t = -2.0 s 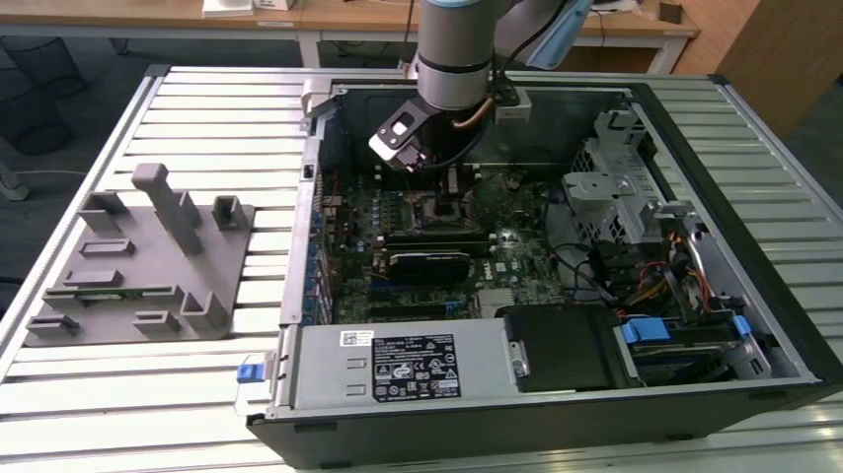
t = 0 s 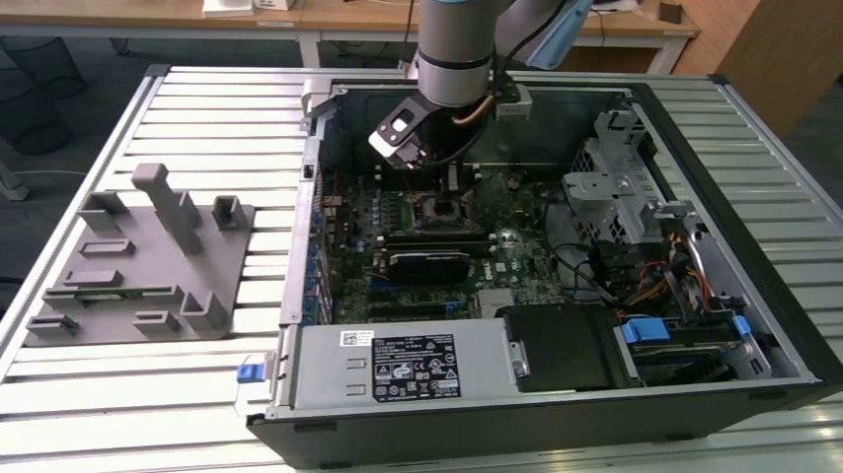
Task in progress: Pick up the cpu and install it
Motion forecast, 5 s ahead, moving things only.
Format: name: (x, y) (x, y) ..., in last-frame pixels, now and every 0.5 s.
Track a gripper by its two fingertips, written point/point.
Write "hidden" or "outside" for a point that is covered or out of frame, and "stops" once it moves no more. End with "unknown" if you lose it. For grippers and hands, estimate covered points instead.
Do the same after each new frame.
gripper: (442, 214)/(442, 214) (443, 211)/(443, 211) (443, 206)/(443, 206) (444, 199)/(444, 199) (446, 192)/(446, 192) (446, 190)/(446, 190) stops

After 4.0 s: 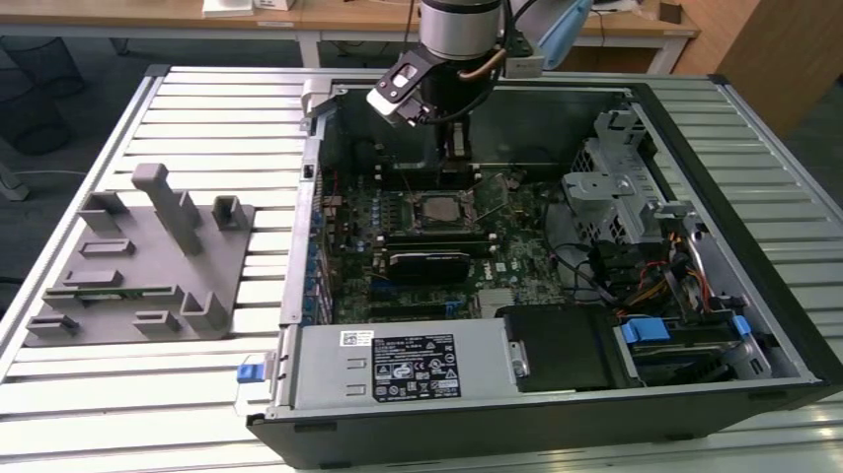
gripper: (446, 189)/(446, 189) (447, 185)/(447, 185) (447, 185)/(447, 185) (452, 185)/(452, 184) (461, 184)/(461, 184) (470, 184)/(470, 184) (478, 184)/(478, 184) (483, 184)/(483, 183) (489, 184)/(489, 183) (497, 183)/(497, 183) (507, 183)/(506, 182)

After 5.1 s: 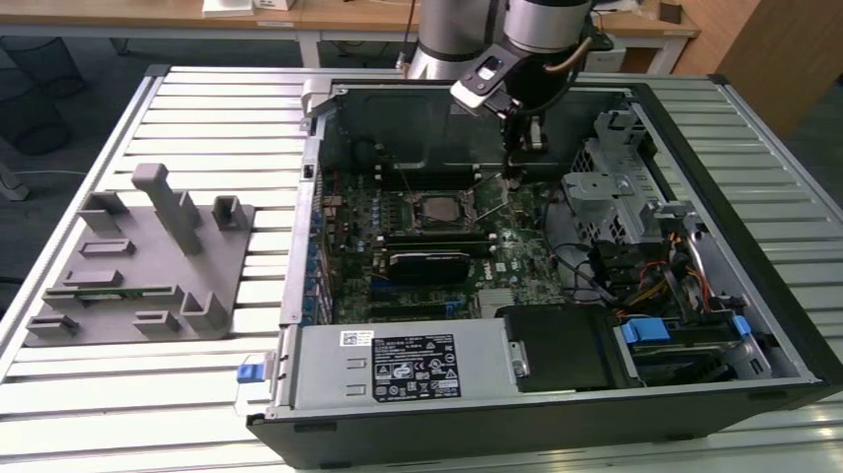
metal CPU retention frame: (487, 197) (487, 197) (487, 197) (487, 197) (487, 197) (487, 196) (485, 195) (476, 197) (465, 201) (454, 205) (443, 209)
gripper: (508, 183)/(508, 182) (514, 183)/(514, 183) (519, 185)/(519, 185) (519, 190)/(519, 189) (519, 194)/(518, 194) (517, 197)/(517, 196) (509, 197)/(509, 197) (497, 198)/(497, 197) (484, 198)/(484, 198) stops

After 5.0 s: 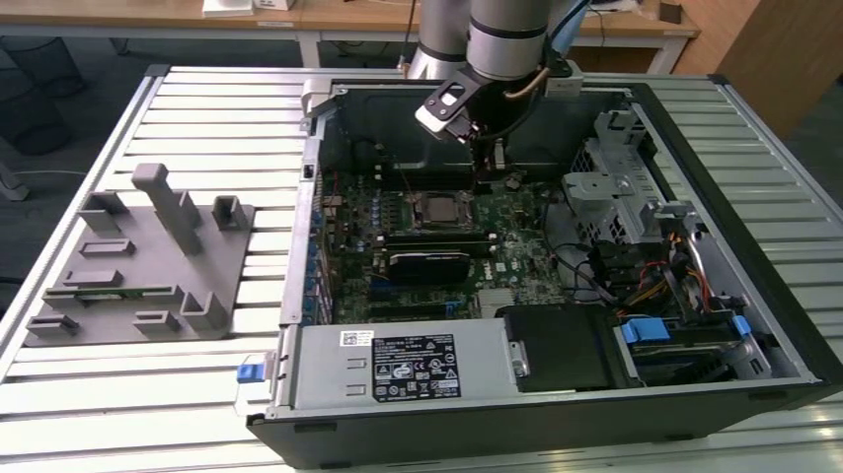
gripper: (478, 198)/(478, 198) (478, 198)/(478, 198) (475, 199)/(475, 198) (472, 199)/(472, 199) (467, 200)/(467, 200) (463, 203)/(462, 203) (455, 205)/(455, 205) stops

